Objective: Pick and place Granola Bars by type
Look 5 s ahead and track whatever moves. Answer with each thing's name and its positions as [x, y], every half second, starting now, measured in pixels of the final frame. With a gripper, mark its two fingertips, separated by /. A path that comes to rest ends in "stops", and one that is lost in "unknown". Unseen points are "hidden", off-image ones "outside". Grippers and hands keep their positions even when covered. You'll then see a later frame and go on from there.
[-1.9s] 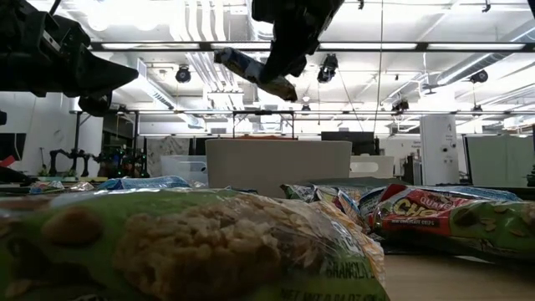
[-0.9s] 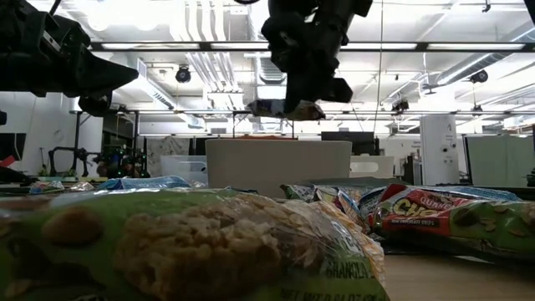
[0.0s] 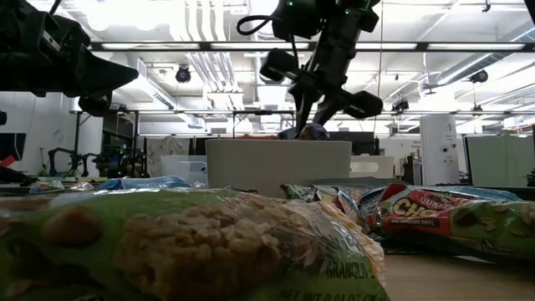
blue and white granola bar: [304, 135] [313, 140] [314, 140] hidden hidden hidden hidden hidden hidden hidden hidden
robot's right gripper: [299, 138]/[305, 140] [304, 144]/[311, 146] [306, 144]/[312, 147] [299, 142]/[318, 149] [301, 133]/[314, 139] [307, 113]/[307, 113] [324, 51]/[324, 51] [356, 12]/[356, 12] [388, 28]/[388, 28] [463, 31]/[463, 31] [489, 47]/[487, 50]

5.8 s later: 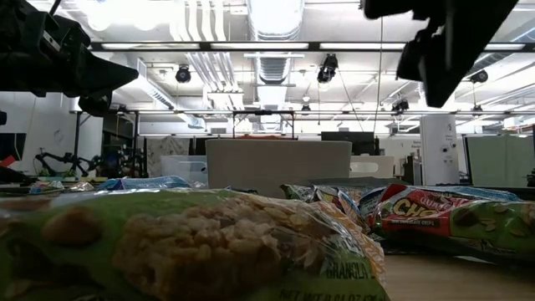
green and blue granola bar: [441, 207] [441, 207] [441, 207] [441, 207] [441, 207] [439, 206] [437, 199] [441, 124] [409, 45] [370, 35] [355, 57]
robot's right gripper: [450, 77]/[431, 106] [420, 116]/[411, 133] [447, 169]/[431, 178] [455, 207]/[436, 209] [456, 221]/[437, 221] [450, 222]/[441, 221] [449, 215]/[445, 215] [446, 145]/[443, 149] [404, 46]/[402, 53] [371, 42]/[370, 47] [343, 69]/[344, 72]

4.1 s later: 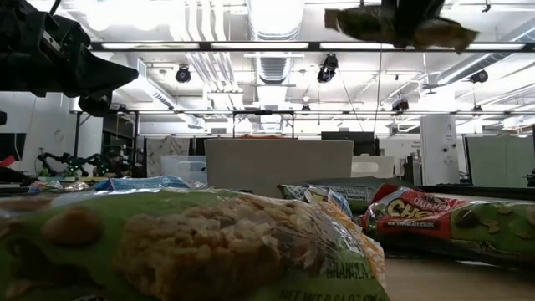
green and blue granola bar: [400, 28] [362, 37] [353, 63] [344, 88] [352, 104] [357, 128] [360, 147] hidden hidden hidden hidden
robot's right gripper: [400, 38]/[398, 46] [364, 46]/[363, 51] [339, 74]/[341, 78] [340, 98]/[342, 99] [352, 110]/[353, 110] [362, 134]/[361, 134] [363, 154]/[362, 153] [364, 158]/[363, 158] [363, 158]/[360, 158] [355, 137]/[353, 137] [349, 92]/[348, 99]

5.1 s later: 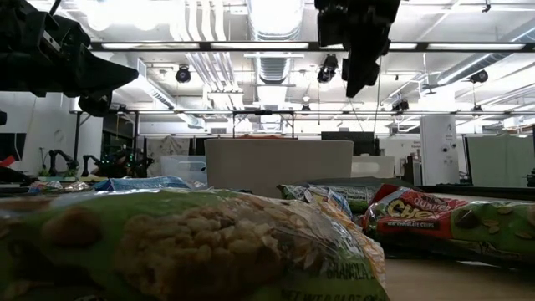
robot's right gripper: [350, 88]/[349, 95] [338, 64]/[337, 76] [370, 71]/[369, 82] [367, 88]/[367, 97] [406, 108]/[397, 120] [378, 111]/[366, 129] [374, 113]/[369, 138] [344, 121]/[348, 142] [375, 153]/[376, 163] [394, 186]/[392, 190] [390, 190]/[380, 192]

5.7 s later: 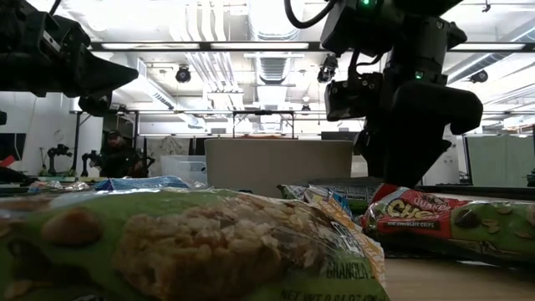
green and silver granola bar: [355, 194] [355, 193] [352, 182] [326, 144] [283, 95] [248, 52] [240, 30] [247, 30] [255, 27] [258, 15] [245, 21]
robot's right gripper: [386, 212]/[373, 210] [381, 211]/[375, 210] [379, 210]/[376, 210] [359, 139]/[357, 142] [287, 79]/[286, 83] [252, 69]/[253, 71] [237, 41]/[238, 43] [247, 51]/[249, 52] [253, 35]/[255, 37] [259, 26]/[260, 28] [245, 27]/[247, 28]

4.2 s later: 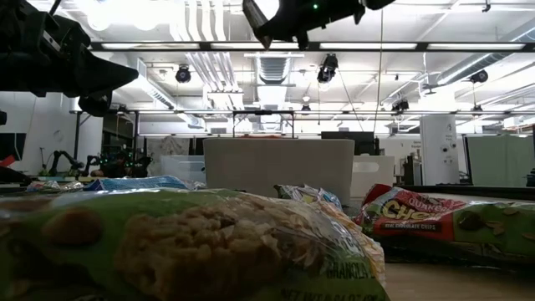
green and silver granola bar: [257, 21] [259, 11] [235, 28] [221, 64] [215, 93] [205, 110] [198, 126] [201, 131] [202, 133] stops
robot's right gripper: [257, 34]/[258, 35] [257, 23]/[258, 24] [237, 39]/[238, 41] [224, 76]/[226, 77] [221, 102]/[222, 103] [211, 123]/[212, 123] [207, 138]/[208, 138] [214, 143]/[215, 143] [215, 145]/[216, 144] [213, 143]/[214, 142] [212, 147]/[213, 147]

